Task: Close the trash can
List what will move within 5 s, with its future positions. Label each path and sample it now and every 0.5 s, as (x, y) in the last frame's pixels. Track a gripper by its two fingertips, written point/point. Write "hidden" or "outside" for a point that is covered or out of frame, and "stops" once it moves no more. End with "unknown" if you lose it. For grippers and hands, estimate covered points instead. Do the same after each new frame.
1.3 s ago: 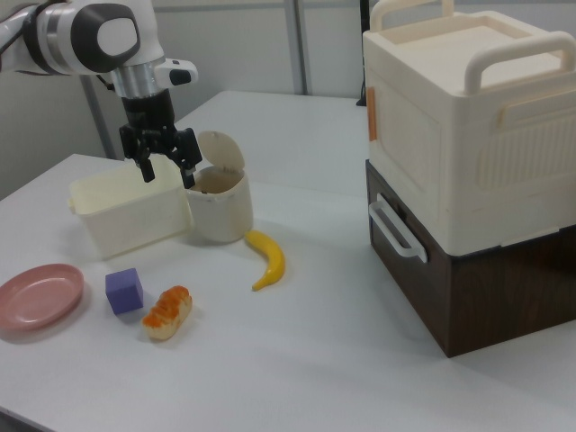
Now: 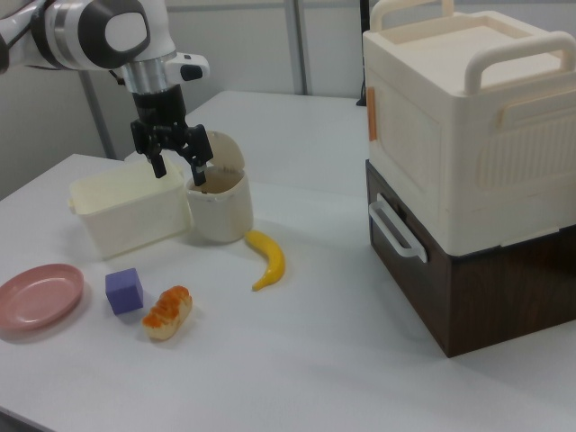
cream trash can lid: (221, 152) (221, 152) (221, 152) (221, 152) (221, 152) (221, 154) (217, 174) (216, 180) stops
gripper: (202, 184)/(166, 177) (194, 185)/(165, 181) (190, 166)/(190, 166) (214, 121)/(214, 121) (224, 114)/(224, 114) (224, 131)/(224, 131) (222, 168)/(222, 168) (221, 180)/(220, 180) (220, 180)/(220, 180) (220, 180)/(220, 180) (216, 180)/(213, 179)

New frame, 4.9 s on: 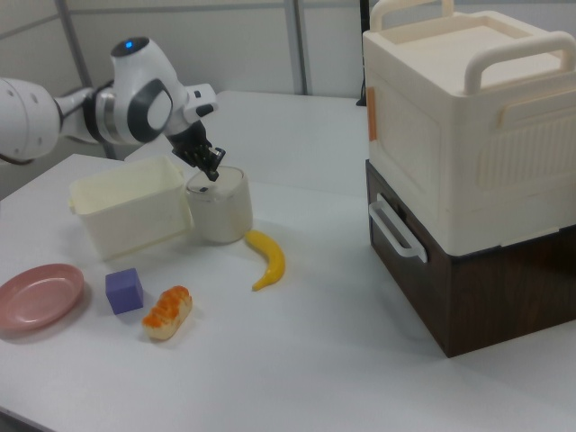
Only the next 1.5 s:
gripper: (217, 178)/(217, 178) (207, 185)/(184, 181) (200, 182)/(165, 177) (203, 178)/(168, 172)

